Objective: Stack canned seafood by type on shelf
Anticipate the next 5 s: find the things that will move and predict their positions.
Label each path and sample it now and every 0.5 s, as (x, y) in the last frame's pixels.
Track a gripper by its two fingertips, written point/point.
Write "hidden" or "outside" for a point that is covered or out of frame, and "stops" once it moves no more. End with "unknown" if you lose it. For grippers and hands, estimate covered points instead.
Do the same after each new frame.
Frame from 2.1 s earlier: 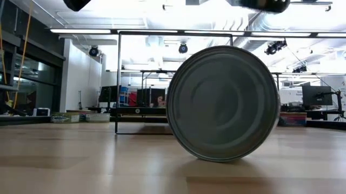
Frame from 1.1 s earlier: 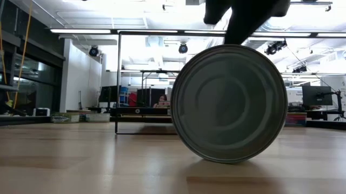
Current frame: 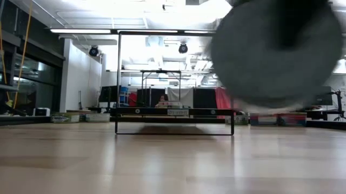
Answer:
silver can with pale label: (276, 53) (335, 74) (226, 81) (181, 79) (176, 87) (172, 90) (170, 91) (169, 91) (171, 92) (172, 96) (169, 96)
robot's left gripper: outside (111, 6)/(111, 6) (142, 19)/(142, 19) (147, 27)/(147, 27) (146, 45)/(146, 45) (142, 43)/(142, 43) (142, 43)/(142, 43) (142, 43)/(142, 43) (142, 43)/(142, 43) (142, 43)/(142, 43) (140, 37)/(140, 37)
robot's right gripper: (307, 44)/(298, 59) outside (223, 79)/(228, 84) (179, 75)/(182, 81) (173, 86)/(177, 91) (170, 86)/(175, 94) (172, 90)/(178, 96) (167, 91)/(174, 97) (167, 86)/(175, 94) (170, 89)/(182, 100) (170, 82)/(182, 94)

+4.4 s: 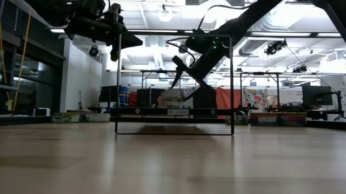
blue and pink salmon can: (263, 119) (263, 119) (263, 119) (263, 119) (263, 119) (268, 120) (287, 124) (273, 127) (229, 129) (229, 129) (224, 125)
robot's left gripper: (142, 43)/(142, 43) (141, 42)/(141, 42) (139, 27)/(139, 27) outside outside outside outside outside outside (215, 59)/(215, 59) (202, 110)/(202, 110)
robot's right gripper: (171, 90)/(183, 101) (168, 86)/(179, 97) (219, 81)/(232, 87) (263, 105)/(264, 105) (260, 112)/(260, 112) (270, 117)/(270, 117) (296, 114)/(296, 114) (255, 118)/(255, 118) (279, 61)/(279, 61) (297, 121)/(297, 121) (268, 118)/(268, 118)

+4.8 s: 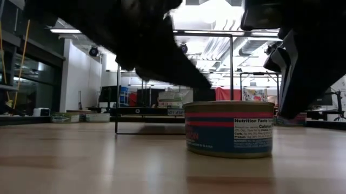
blue and pink salmon can: (229, 129) (216, 119) (204, 109) (194, 109) (189, 110) (190, 110) (189, 110) (193, 111) (286, 74) (292, 67) (218, 78)
robot's left gripper: (207, 93)/(207, 93) (192, 122)/(192, 122) (169, 142)/(169, 142) (131, 94)/(131, 94) (126, 44)/(126, 44) (99, 4)/(99, 4) outside outside outside outside outside
robot's right gripper: (282, 119)/(282, 119) (252, 109)/(252, 109) (214, 45)/(214, 45) outside (203, 28)/(203, 28) (175, 43)/(202, 54) (166, 83)/(211, 93) (181, 100)/(209, 103) outside (291, 61)/(309, 64) (207, 69)/(213, 79)

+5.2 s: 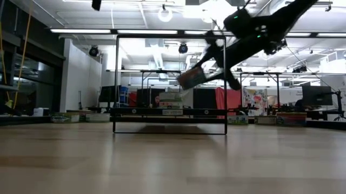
blue and pink salmon can: (191, 78) (167, 91) (168, 99) (169, 102) stops
robot's left gripper: outside (133, 21)/(133, 21) (128, 31)/(128, 31) (108, 57)/(108, 57) (89, 93)/(89, 93) (79, 98)/(79, 98) (85, 101)/(85, 101) (78, 100)/(78, 100) (78, 90)/(78, 90) (77, 86)/(77, 86) (84, 86)/(84, 86)
robot's right gripper: (192, 73)/(198, 83) (167, 85)/(173, 94) (168, 89)/(179, 103) (181, 77)/(193, 90) (196, 59)/(207, 72) (197, 59)/(208, 73) (197, 59)/(208, 73) (197, 59)/(208, 73) (196, 57)/(207, 71) (215, 47)/(225, 66) (261, 42)/(270, 65)

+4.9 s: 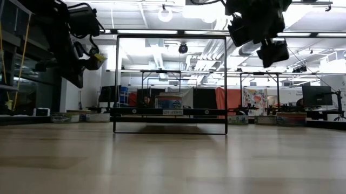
green-labeled tuna can: (98, 117) (98, 117) (98, 117) (98, 117) (94, 118) (90, 119) (85, 120) (64, 123) (58, 124) (62, 124) (65, 124)
robot's left gripper: (82, 86)/(82, 86) (85, 86)/(85, 86) (77, 84)/(77, 84) (97, 106)/(97, 106) (97, 113)/(97, 113) (85, 116)/(85, 116) (78, 118)/(78, 118) (53, 121)/(53, 121) (47, 118)/(47, 118) (57, 115)/(57, 115) (60, 114)/(60, 114)
robot's right gripper: (258, 44)/(267, 66) (254, 44)/(265, 66) (230, 44)/(244, 65) (229, 44)/(242, 64) (228, 46)/(241, 65) (229, 46)/(241, 66) (205, 53)/(214, 68) (191, 66)/(191, 67) (173, 85)/(173, 85) (172, 95)/(172, 95) (162, 98)/(162, 98)

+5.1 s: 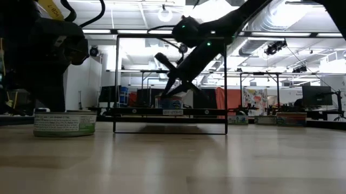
robot's left gripper: (60, 114)/(60, 114) (62, 113)/(62, 113) (63, 113)/(63, 113) (63, 113)/(63, 113) (50, 113)/(50, 113) (56, 106)/(56, 106) (57, 106)/(57, 106) (59, 106)/(59, 106) (59, 106)/(59, 106) (59, 106)/(59, 106) (50, 95)/(50, 95)
robot's right gripper: (161, 100)/(161, 100) (168, 100)/(168, 100) (170, 100)/(170, 100) (172, 100)/(172, 100) (184, 95)/(184, 95) (177, 76)/(177, 76) (173, 88)/(173, 88) (174, 94)/(174, 94) (173, 96)/(173, 96) (174, 93)/(174, 93) (179, 70)/(179, 70)

